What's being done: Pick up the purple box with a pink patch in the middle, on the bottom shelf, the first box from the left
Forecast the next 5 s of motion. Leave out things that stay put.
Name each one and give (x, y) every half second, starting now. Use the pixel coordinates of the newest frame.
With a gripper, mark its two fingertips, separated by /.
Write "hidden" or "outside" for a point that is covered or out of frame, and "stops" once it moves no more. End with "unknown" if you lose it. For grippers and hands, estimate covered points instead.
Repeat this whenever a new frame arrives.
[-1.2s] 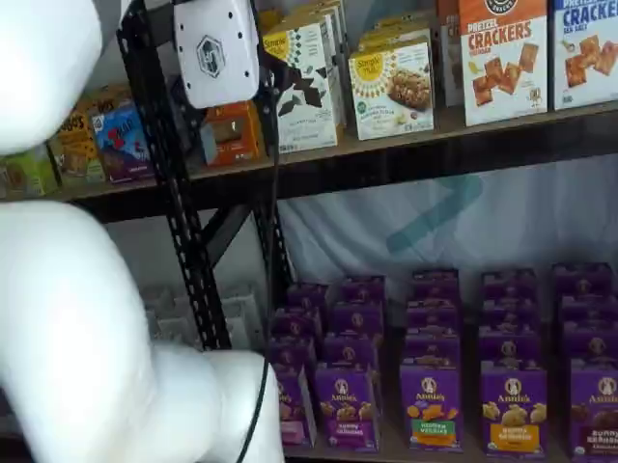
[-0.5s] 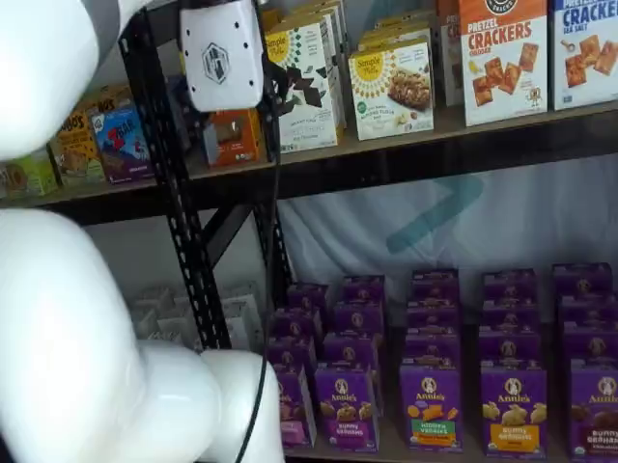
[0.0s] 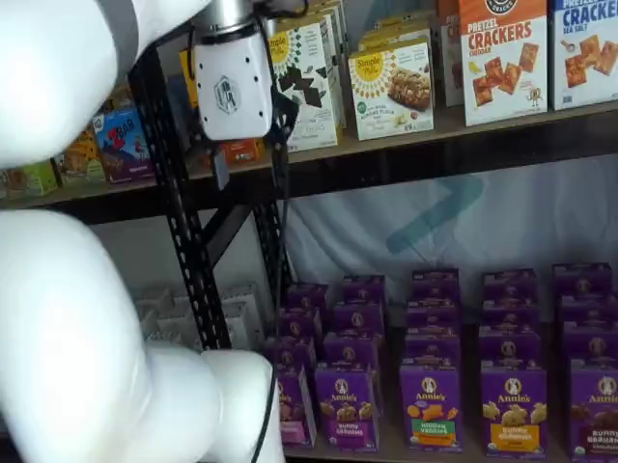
gripper: (224, 181)/(277, 180) (232, 225)/(281, 223) (234, 280)/(281, 280) (238, 326)/(283, 327) (242, 358)/(285, 359) (243, 380)/(284, 381) (239, 391)/(279, 393) (230, 399)/(267, 400) (230, 396)/(266, 397) (241, 388)/(275, 388) (251, 380)/(284, 380)

